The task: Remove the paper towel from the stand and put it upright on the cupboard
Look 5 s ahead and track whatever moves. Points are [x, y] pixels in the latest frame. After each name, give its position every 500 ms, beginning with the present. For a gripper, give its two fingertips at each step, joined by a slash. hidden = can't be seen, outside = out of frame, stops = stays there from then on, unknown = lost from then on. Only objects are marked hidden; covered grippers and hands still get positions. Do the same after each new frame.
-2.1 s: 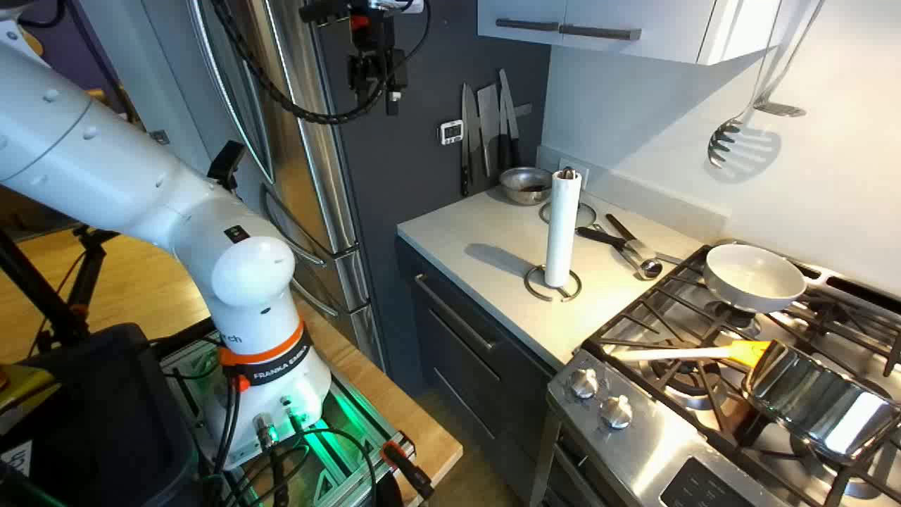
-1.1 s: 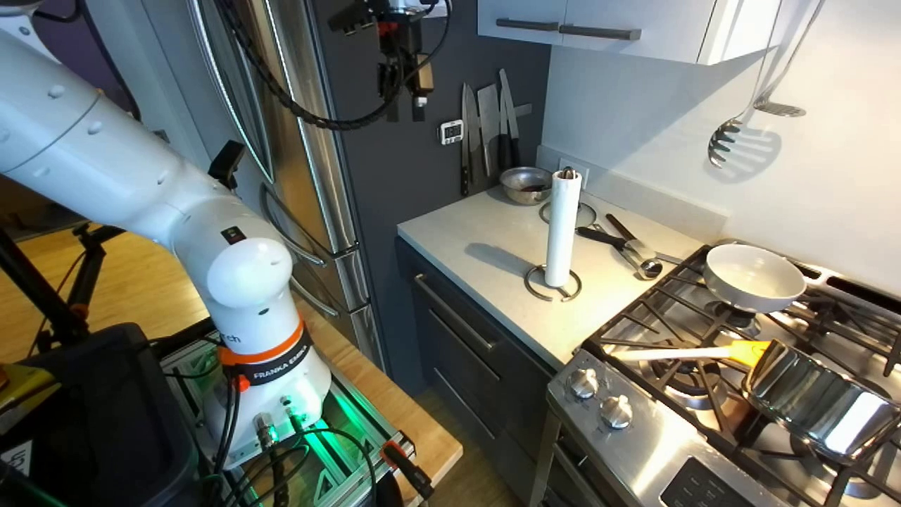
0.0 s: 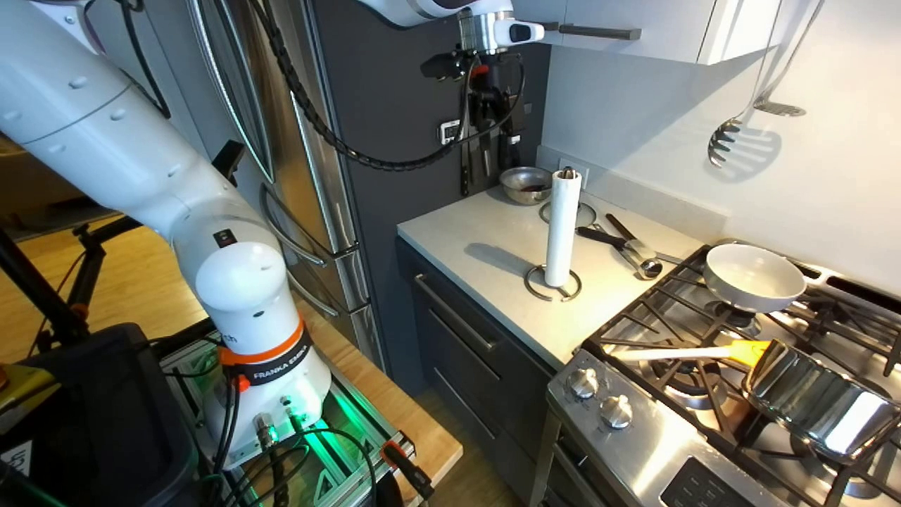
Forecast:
white paper towel roll: [562, 230] [562, 230] [562, 230] [562, 230] [562, 230] [562, 230] [562, 228] [562, 225] [564, 221] [566, 215] [569, 203]
gripper: [514, 158]/[489, 152] [558, 173]/[530, 161] [570, 186]/[540, 171] [581, 185]/[547, 173] [587, 186]/[550, 176] [586, 191]/[550, 182] [578, 191]/[561, 187] [573, 186]/[567, 184] [573, 184]/[566, 182] [578, 173]/[569, 171] [582, 161]/[575, 160]

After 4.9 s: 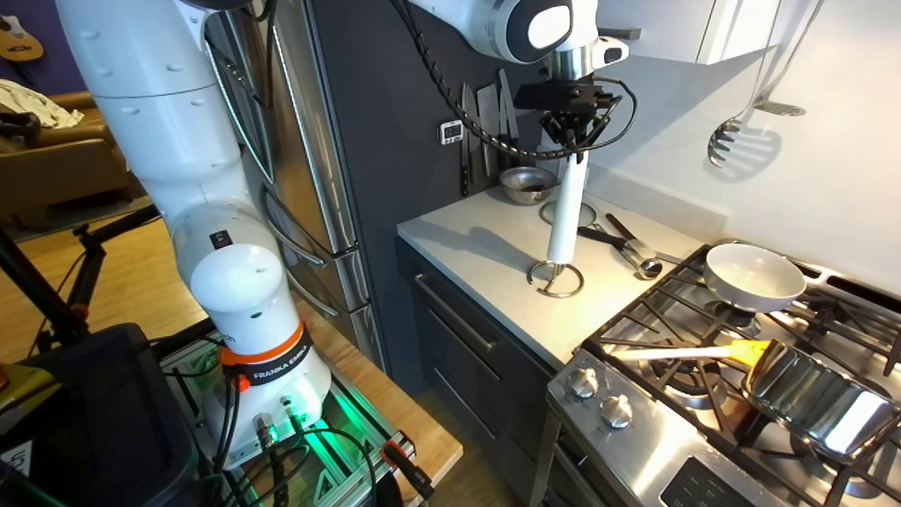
white paper towel roll: [569, 204] [571, 192] [577, 174] [583, 154] [590, 121] [594, 88] [586, 71] [564, 70] [539, 105] [516, 139] [507, 171]
gripper: [581, 163]/[574, 162] [584, 150]/[578, 149] [589, 129]/[583, 129] [594, 102]/[588, 102] [598, 63]/[594, 64] [595, 25]/[592, 26] [584, 4]/[581, 6] [562, 5]/[558, 7] [540, 45]/[536, 47] [524, 89]/[522, 89] [520, 126]/[517, 126]

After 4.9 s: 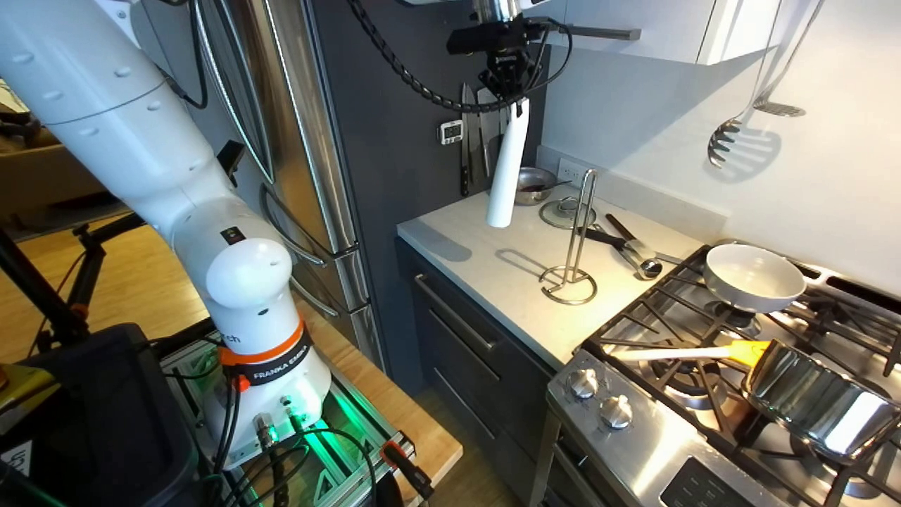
white paper towel roll: [508, 163] [503, 191] [507, 202] [511, 212] [522, 215] [535, 218] [548, 225] [552, 233] [556, 240] stops
gripper: [521, 116]/[518, 116] [516, 148]/[514, 148] [514, 167]/[511, 167] [519, 171]/[516, 171] [528, 165]/[508, 166] [537, 158]/[501, 159] [536, 158]/[500, 159] [534, 159]/[498, 159] [520, 187]/[486, 183] [521, 188]/[486, 183] [542, 190]/[512, 182]

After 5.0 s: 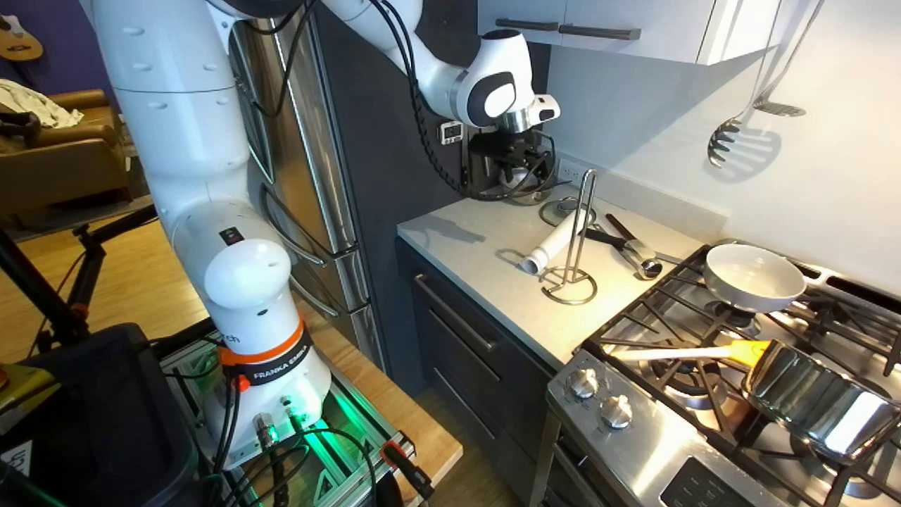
white paper towel roll: [556, 241] [556, 241] [556, 241] [556, 241] [556, 241] [556, 241] [556, 238] [554, 225] [550, 211] [545, 197] [531, 192]
gripper: [542, 190]/[512, 182] [545, 204]/[516, 195] [537, 224]/[506, 217] [538, 249]/[507, 242] [541, 260]/[510, 254] [545, 264]/[515, 258] [541, 266]/[523, 261] [526, 243]/[524, 242] [513, 207]/[511, 205] [508, 190]/[507, 189] [495, 186]/[495, 184]

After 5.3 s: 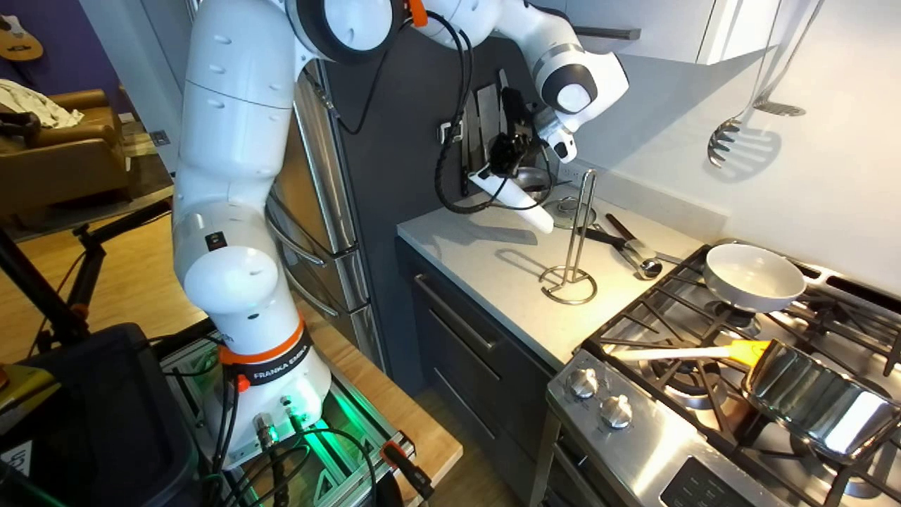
white paper towel roll: [512, 199] [510, 198] [496, 196] [496, 194] [496, 191] [495, 189] [493, 186] [492, 184] [492, 182] [490, 183] [484, 193]
gripper: [482, 180]/[482, 178] [479, 178]/[479, 176] [470, 168]/[470, 166] [472, 163]/[472, 161] [481, 153]/[482, 152] [484, 143]/[485, 142] [482, 141]/[484, 140] [483, 136]/[484, 135] [484, 137]/[486, 136] [480, 138]/[481, 137] [476, 150]/[478, 149]

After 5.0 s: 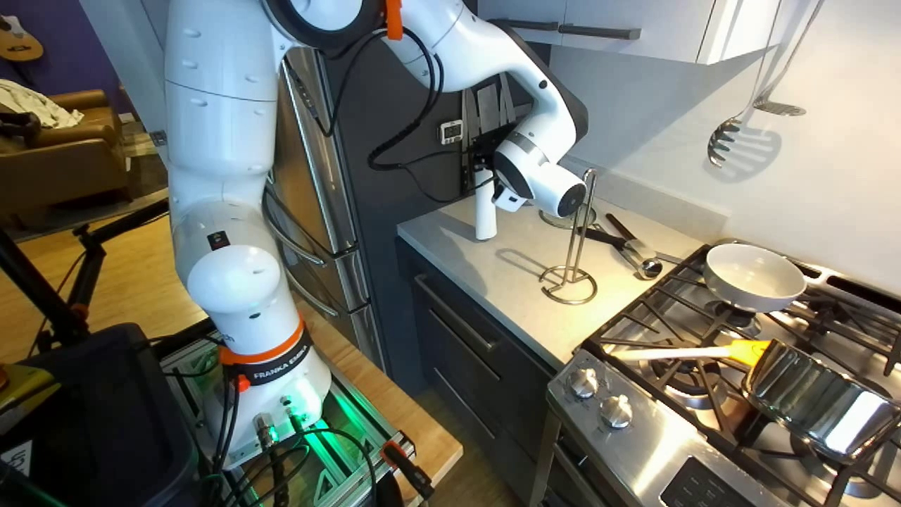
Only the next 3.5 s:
gripper: [476, 150]/[478, 149] [476, 155]/[479, 154] [469, 161]/[487, 154] [464, 171]/[495, 160] [465, 175]/[495, 161] [463, 169]/[492, 153] [470, 167]/[496, 147] [491, 146]/[510, 122]

